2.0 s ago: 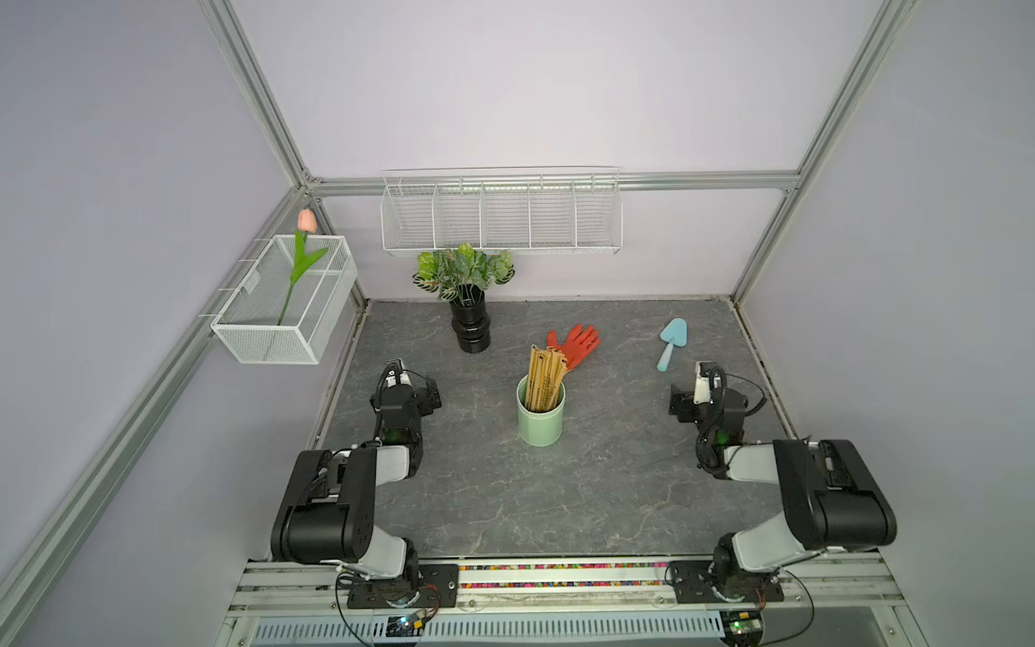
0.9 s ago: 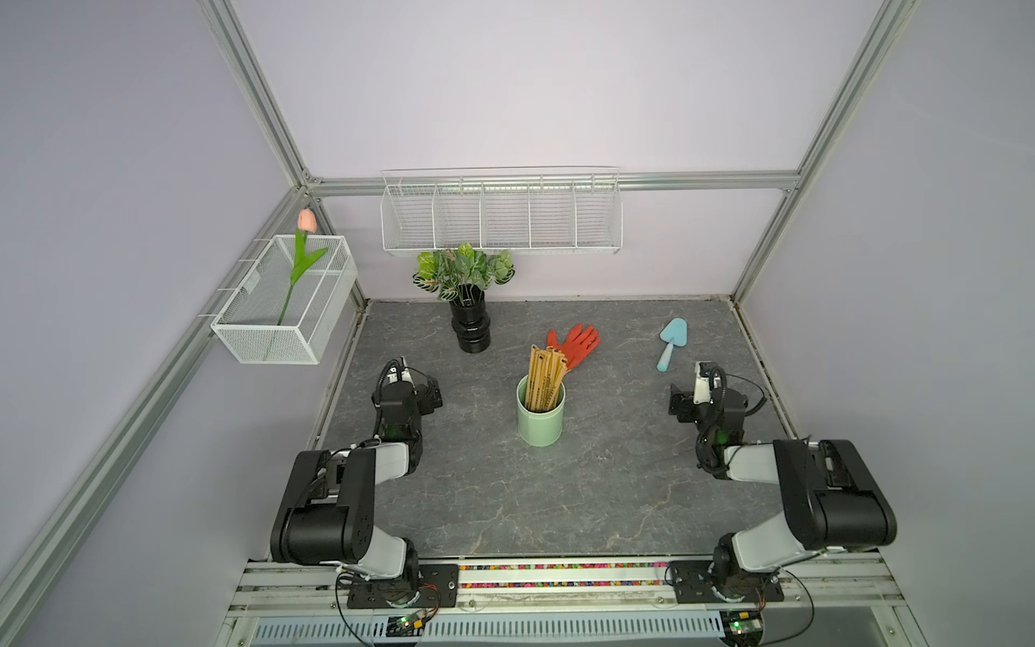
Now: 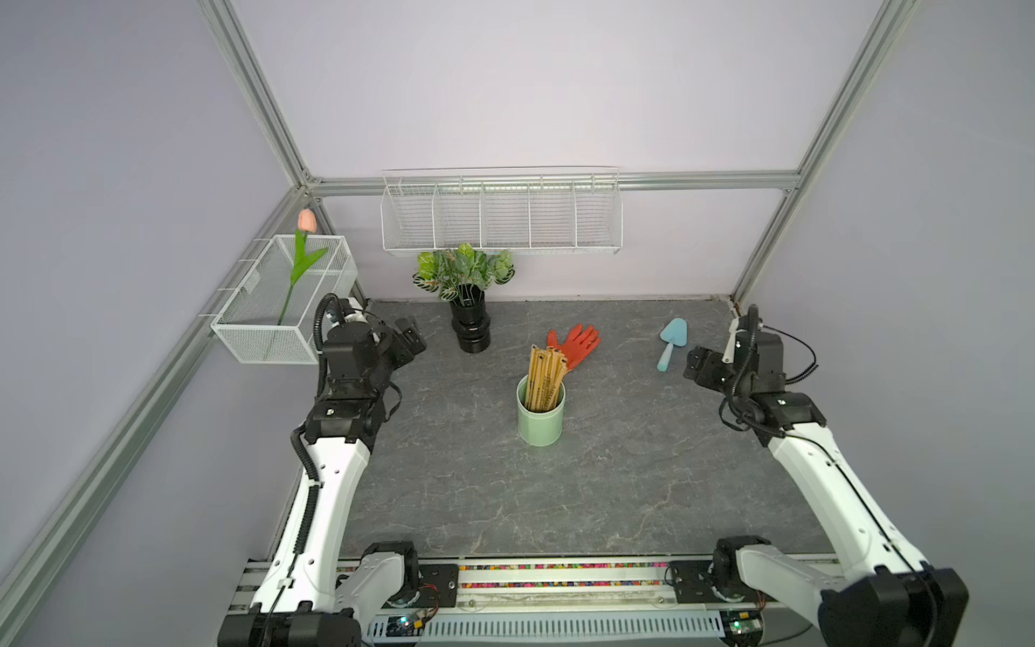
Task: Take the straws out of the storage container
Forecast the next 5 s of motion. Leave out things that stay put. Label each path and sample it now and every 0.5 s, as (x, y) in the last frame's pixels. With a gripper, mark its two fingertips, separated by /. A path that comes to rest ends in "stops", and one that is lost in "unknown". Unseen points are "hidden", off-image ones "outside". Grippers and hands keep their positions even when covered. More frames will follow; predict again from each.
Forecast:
robot's left gripper: (372, 342)/(411, 320) (429, 341)/(468, 330) (439, 350)/(478, 342) (440, 351)/(479, 343) (441, 353)/(479, 344) stops
robot's right gripper: (689, 354)/(727, 367) (624, 381)/(665, 378) (573, 387)/(590, 383) (558, 384)/(570, 382) (552, 384)/(563, 381) (550, 381)/(559, 380) (548, 381)/(555, 380) (547, 378)/(552, 377) (549, 379)/(552, 379) (556, 371)/(558, 371) (557, 352)/(559, 352)

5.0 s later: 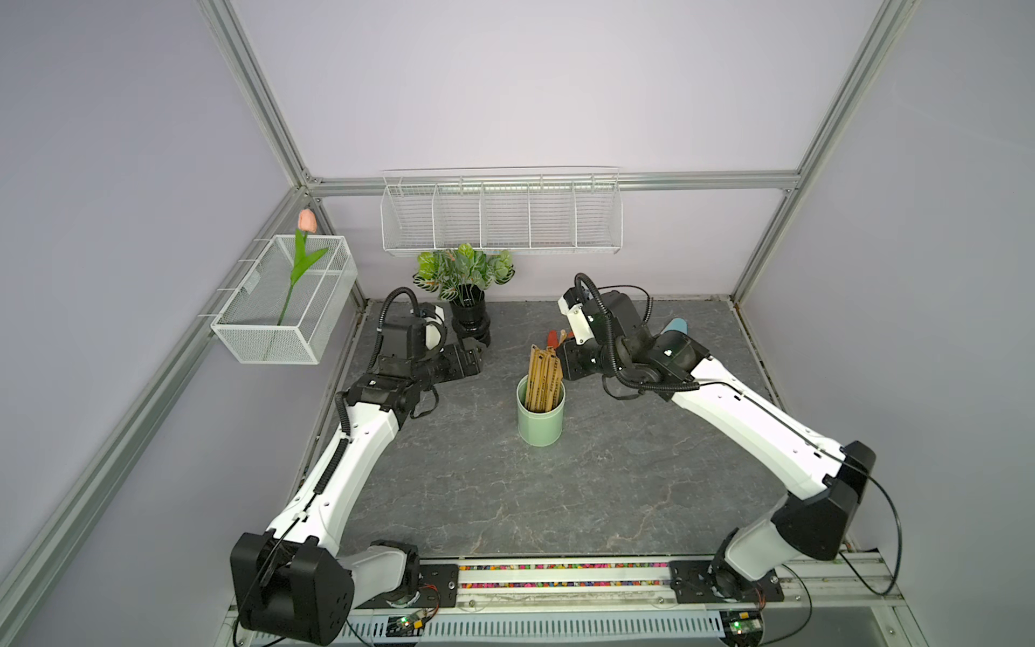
tan paper-wrapped straw: (558, 375) (579, 362) (609, 409) (607, 432) (603, 442) stops
robot's left gripper: (447, 357)/(484, 349) (448, 358)/(485, 349) (450, 358)/(486, 350) (451, 356)/(488, 349) (469, 367)/(510, 371) (463, 378)/(504, 382) stops
robot's right gripper: (557, 352)/(559, 352) (588, 321)/(590, 320) (607, 375)/(609, 375) (603, 402)/(605, 401) (597, 404)/(599, 404) (593, 411)/(596, 411) (593, 412)/(597, 412) (595, 405)/(605, 405) (579, 370)/(594, 367) (564, 379)/(576, 376) (558, 380)/(567, 378)

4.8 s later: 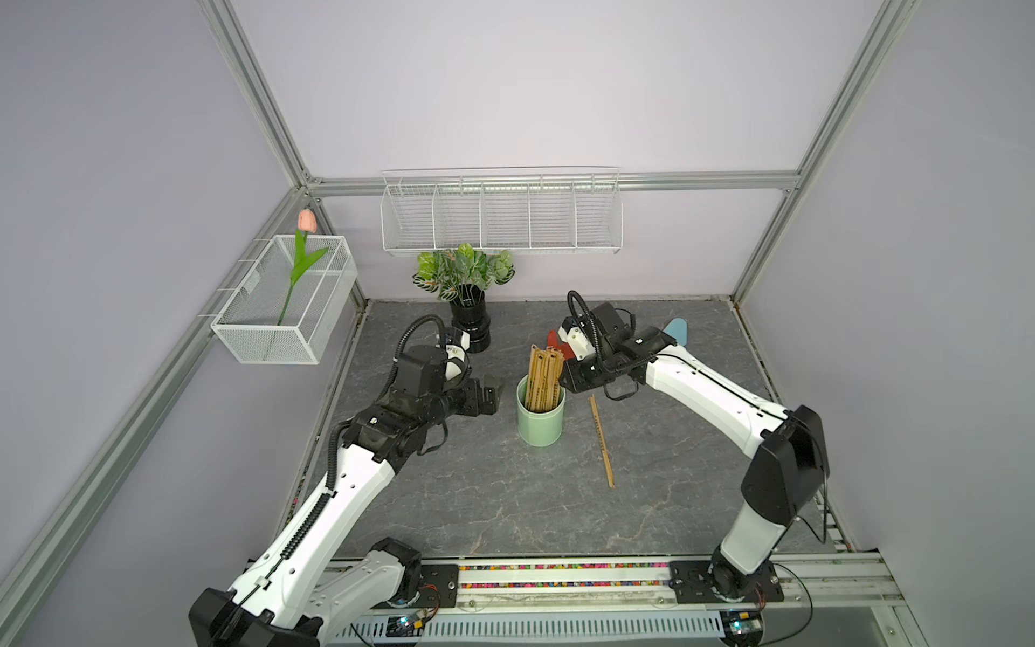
tan paper-wrapped straw: (548, 391) (548, 391) (548, 391) (549, 391) (550, 389) (555, 382) (577, 384) (600, 387) (620, 404) (632, 438) (623, 443)
robot's right gripper: (559, 383)/(569, 380) (555, 374)/(563, 372) (555, 375)/(560, 374) (555, 376)/(558, 375) (557, 372)/(560, 371) (560, 364)/(563, 363) (565, 339)/(567, 338) (597, 324)/(600, 323) (623, 369)/(627, 368) (624, 399)/(627, 398) (614, 408)/(618, 407)

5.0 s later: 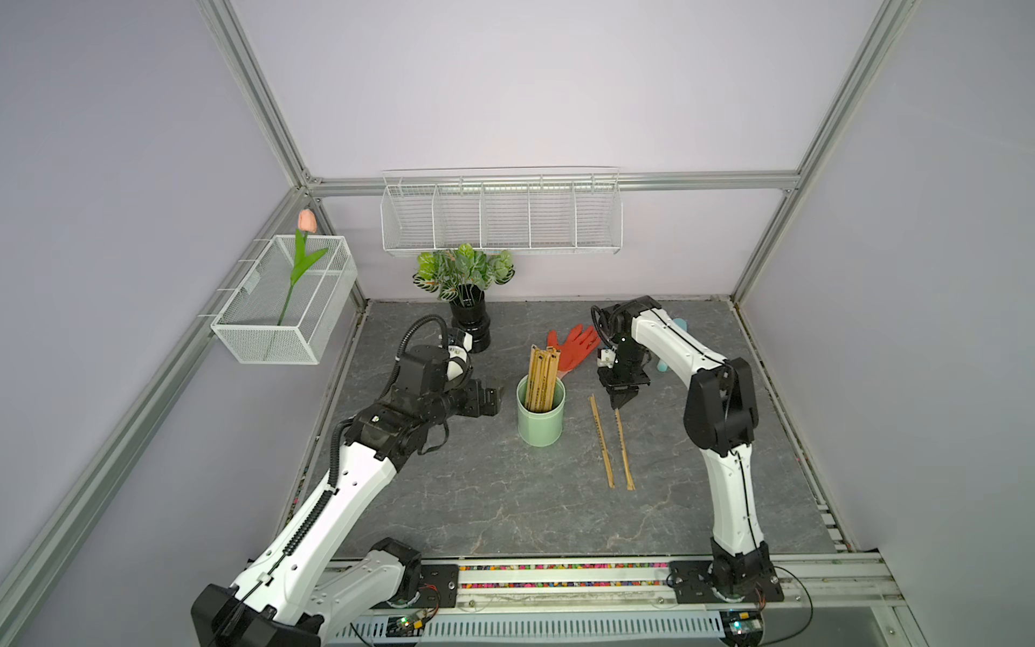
robot's right gripper: (614, 408)/(618, 407) (611, 408)/(615, 407) (609, 408)/(614, 408) (609, 405)/(616, 405) (578, 372)/(590, 368) (539, 380)/(550, 375) (531, 375)/(540, 372) (527, 372)/(537, 368) (520, 378)/(530, 375) stops

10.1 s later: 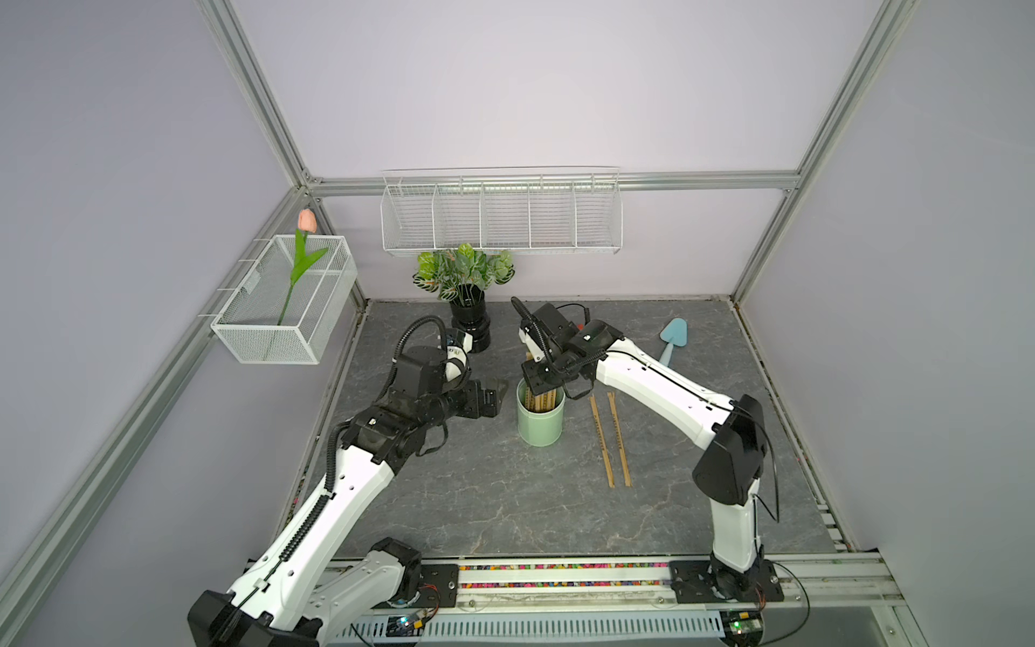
tan paper-wrapped straw: (535, 385) (539, 380) (556, 349) (618, 355) (649, 408) (647, 435) (639, 442) stops
robot's right gripper: (532, 382)/(536, 381) (536, 374)/(540, 373) (548, 342)/(552, 340) (620, 328)/(625, 326) (648, 388)/(653, 387) (639, 408)/(642, 408) (632, 416)/(635, 416) (630, 418)/(634, 418) (626, 417)/(632, 417) (627, 407)/(637, 407) (586, 373)/(601, 369)

